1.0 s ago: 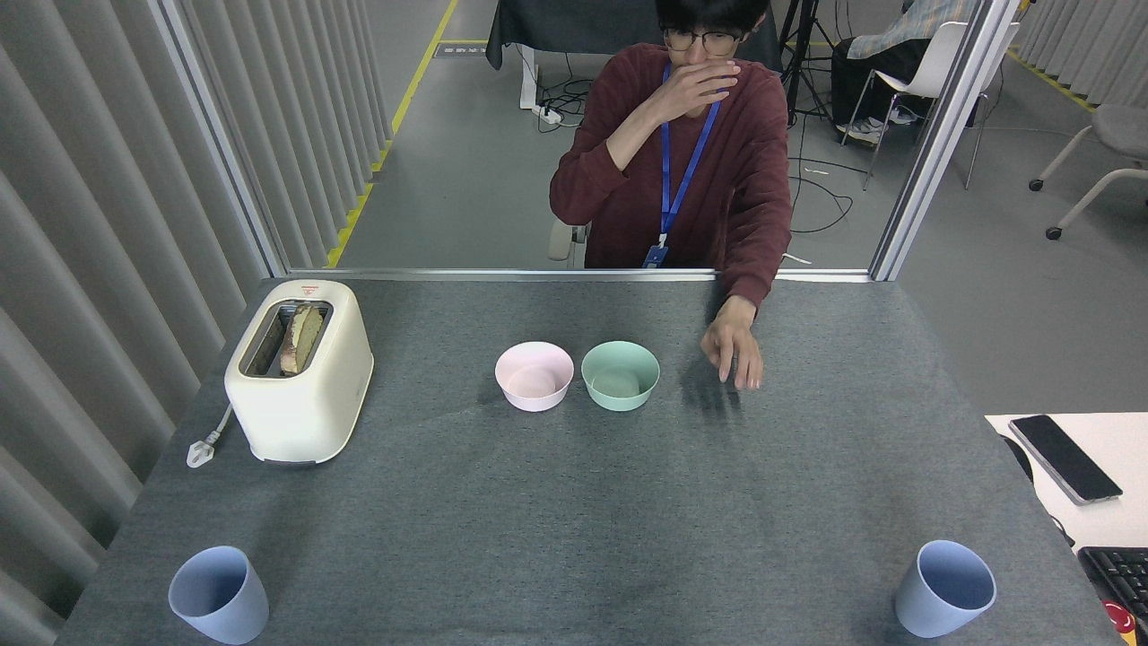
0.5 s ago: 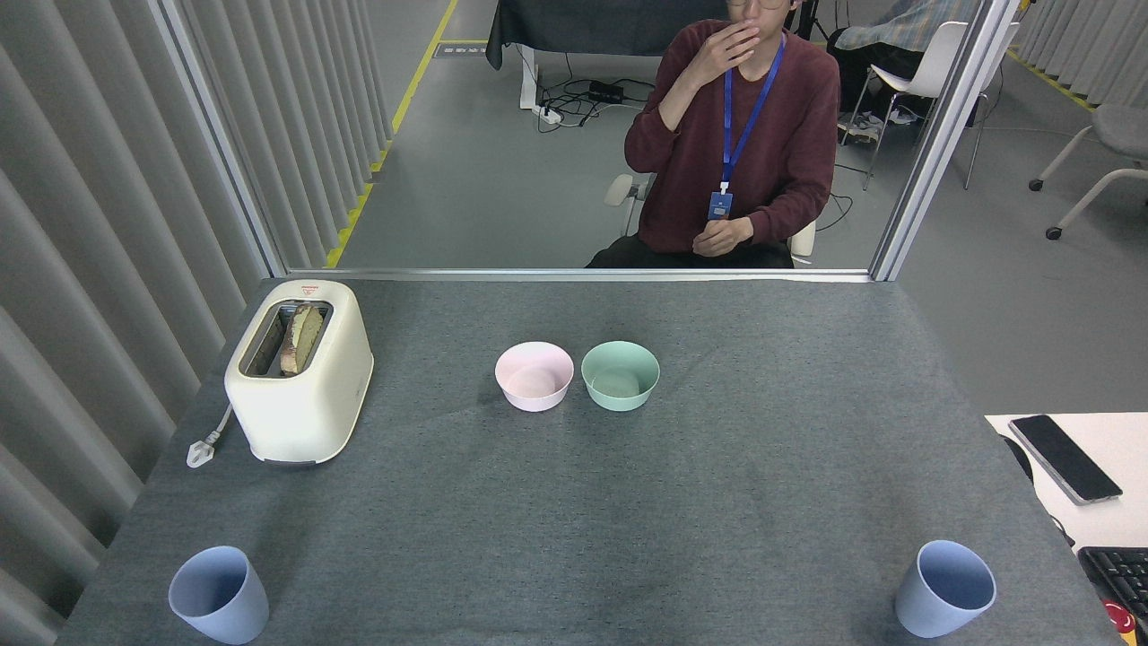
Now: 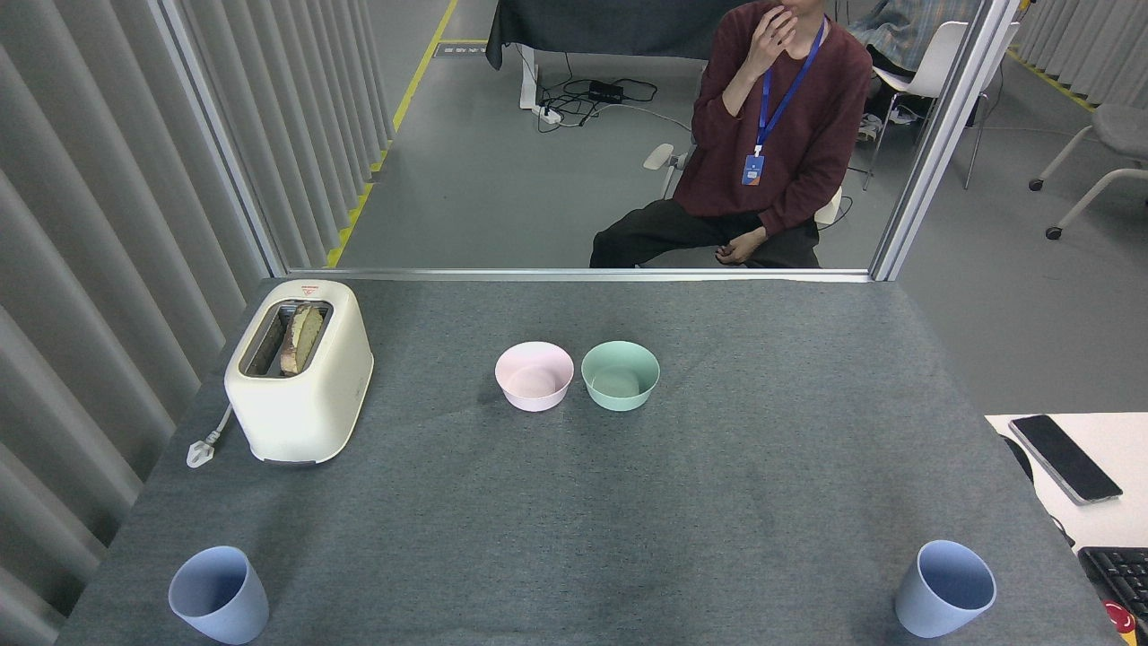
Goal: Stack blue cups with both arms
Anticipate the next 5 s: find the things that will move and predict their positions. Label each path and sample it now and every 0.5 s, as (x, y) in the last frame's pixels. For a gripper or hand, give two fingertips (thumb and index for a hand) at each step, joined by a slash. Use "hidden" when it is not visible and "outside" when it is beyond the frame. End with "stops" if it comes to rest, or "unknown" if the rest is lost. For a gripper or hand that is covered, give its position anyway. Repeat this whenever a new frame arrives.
blue cup: (219, 594) (219, 594) (231, 582) (238, 569) (360, 560) (559, 600) (600, 588) (601, 600) (592, 597) (603, 608) (585, 601)
hand on the left: (771, 16)/(784, 7) (739, 214)/(738, 224) (744, 215)/(743, 226) (751, 210)/(748, 221) (755, 208)/(750, 221) (757, 205)/(751, 216) (756, 201)/(749, 213) (763, 196)/(757, 209) (776, 191)/(767, 204) (778, 187)/(772, 200) (775, 176)/(775, 188)
hand on the right: (725, 249)/(717, 258) (743, 224)/(734, 237) (751, 217)/(743, 228) (755, 210)/(744, 221) (759, 206)/(748, 219) (759, 206)/(749, 216) (759, 210)/(746, 220) (759, 207)/(748, 216) (769, 199)/(760, 208) (776, 193)/(766, 204) (778, 183)/(768, 197)
robot's left gripper: outside (188, 638)/(268, 628) (199, 601)/(277, 591) (227, 554)/(267, 549) (346, 535)/(377, 542) (564, 562)/(594, 585) (575, 552)/(635, 603) (583, 558)/(643, 611) (561, 565)/(621, 616) (502, 584)/(561, 634) (368, 578)/(435, 604)

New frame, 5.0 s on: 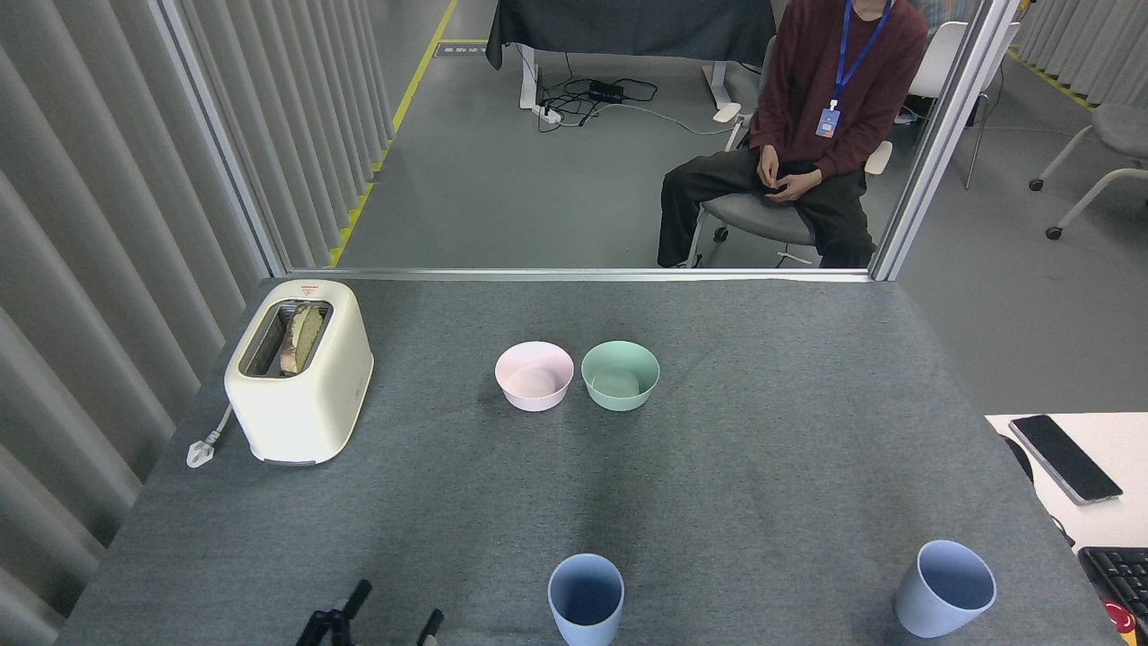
blue cup: (945, 589) (945, 589) (945, 589) (948, 584) (940, 579) (882, 565) (699, 528) (605, 539) (600, 564) (578, 580) (583, 580)
hand on the left: (775, 176)/(775, 188) (823, 1)/(823, 1) (829, 0)/(825, 0) outside outside outside outside (769, 56)/(768, 59) (796, 188)/(789, 201) stops
hand on the right: (778, 183)/(768, 197) (846, 3)/(850, 2) (845, 0)/(849, 0) outside outside outside outside (821, 56)/(819, 60) (793, 190)/(784, 203) stops
robot's left gripper: (368, 578)/(435, 604) (226, 582)/(299, 581) stops
robot's right gripper: outside outside (997, 639)/(912, 617) (996, 604)/(914, 585) (971, 566)/(905, 553) (910, 547)/(880, 546) (684, 486)/(655, 498) (599, 506)/(569, 523) (600, 527)/(570, 543) (638, 520)/(562, 561) (795, 487)/(712, 491)

